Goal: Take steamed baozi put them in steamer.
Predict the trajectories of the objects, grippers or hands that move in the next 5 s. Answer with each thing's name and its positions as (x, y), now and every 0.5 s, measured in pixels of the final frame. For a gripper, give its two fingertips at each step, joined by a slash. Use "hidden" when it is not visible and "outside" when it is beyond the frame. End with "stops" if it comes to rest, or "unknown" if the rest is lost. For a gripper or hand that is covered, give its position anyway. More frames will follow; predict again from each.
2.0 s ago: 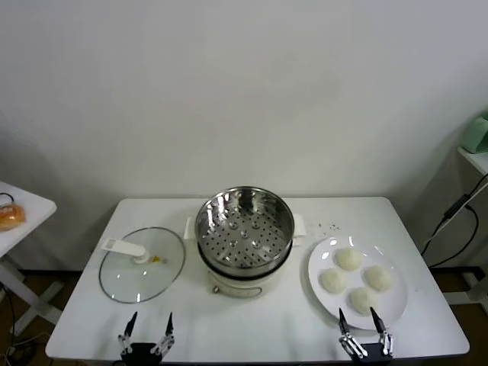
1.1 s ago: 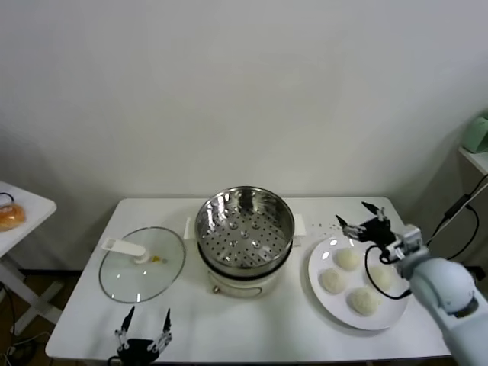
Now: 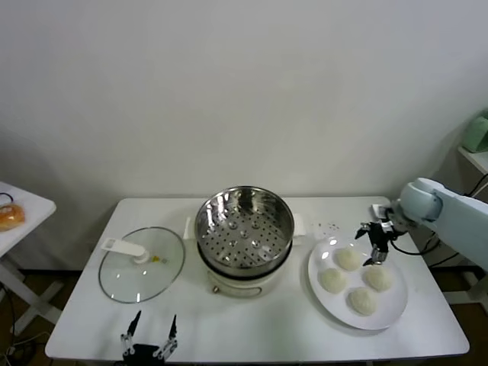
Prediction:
white steamed baozi: (348, 259) (348, 259) (348, 259) (336, 236) (323, 209) (305, 192) (275, 199) (252, 204) (248, 208) (244, 211) (243, 211)
robot's left gripper: (142, 315)/(176, 318) (140, 317)/(174, 320) (140, 318)/(174, 322) (140, 319)/(174, 324) (138, 320)/(172, 324) (138, 319)/(173, 324) (139, 319)/(173, 323) (137, 321)/(171, 325) (137, 322)/(171, 326) stops
robot's right gripper: (355, 242)/(362, 269) (349, 244)/(357, 270) (345, 249)/(353, 271) (347, 248)/(353, 263) (336, 209)/(345, 225) (283, 177)/(298, 192) (250, 190)/(268, 198) (240, 203)/(257, 209) (228, 203)/(252, 211) (258, 177)/(281, 194) (321, 199)/(335, 225)

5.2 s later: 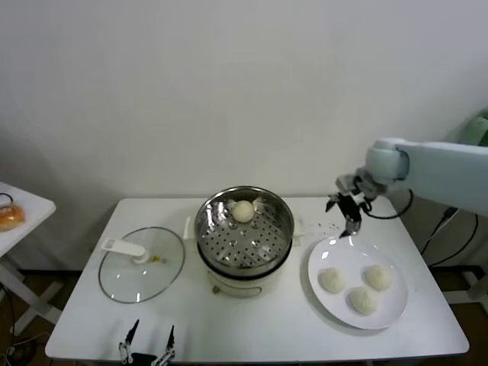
white steamed baozi: (332, 280) (332, 280) (332, 280) (333, 276) (331, 254) (308, 207) (257, 205) (229, 222) (222, 229) stops
robot's right gripper: (329, 220)/(340, 248) (335, 262)/(342, 291) (334, 270)/(341, 299) (332, 272)/(336, 293) (333, 249)/(337, 268) (308, 193)/(312, 214) (250, 196)/(254, 217) (225, 215)/(229, 234) (220, 221)/(223, 243) (238, 202)/(242, 230) (314, 213)/(325, 242)

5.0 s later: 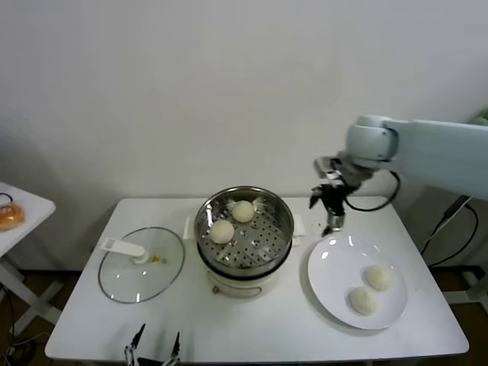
white steamed baozi: (364, 300) (364, 300) (364, 300) (361, 292) (354, 271) (322, 229) (273, 222) (253, 236) (248, 246) (244, 255) (244, 255)
robot's right gripper: (314, 213)/(325, 242) (352, 254)/(364, 284) (360, 281)/(372, 313) (361, 293)/(371, 320) (356, 282)/(363, 299) (321, 216)/(332, 233) (260, 213)/(277, 225) (238, 244)/(256, 252) (234, 256)/(253, 262) (230, 242)/(260, 254) (293, 214)/(317, 236)

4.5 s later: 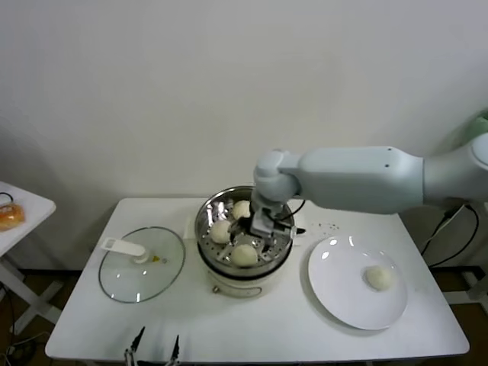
white steamed baozi: (378, 278) (378, 278) (378, 278) (378, 278) (378, 278) (374, 272) (355, 242) (336, 212) (302, 199) (275, 213) (272, 227)
robot's right gripper: (230, 242)/(260, 254) (293, 214)/(317, 236) (357, 228)/(372, 256) (378, 256)/(391, 285) (379, 264)/(392, 292) (375, 264)/(387, 292) (375, 267)/(382, 284) (352, 220)/(359, 237) (301, 184)/(308, 201) (271, 205)/(278, 222) (269, 220)/(276, 238)

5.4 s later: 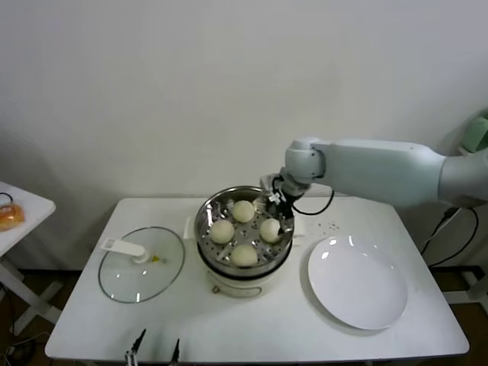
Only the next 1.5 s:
robot's left gripper: (146, 333)/(179, 343) (144, 328)/(177, 337) (145, 326)/(178, 334) (144, 323)/(178, 330)
robot's right gripper: (267, 212)/(278, 238) (268, 183)/(268, 213) (308, 167)/(291, 193) (339, 181)/(311, 200)

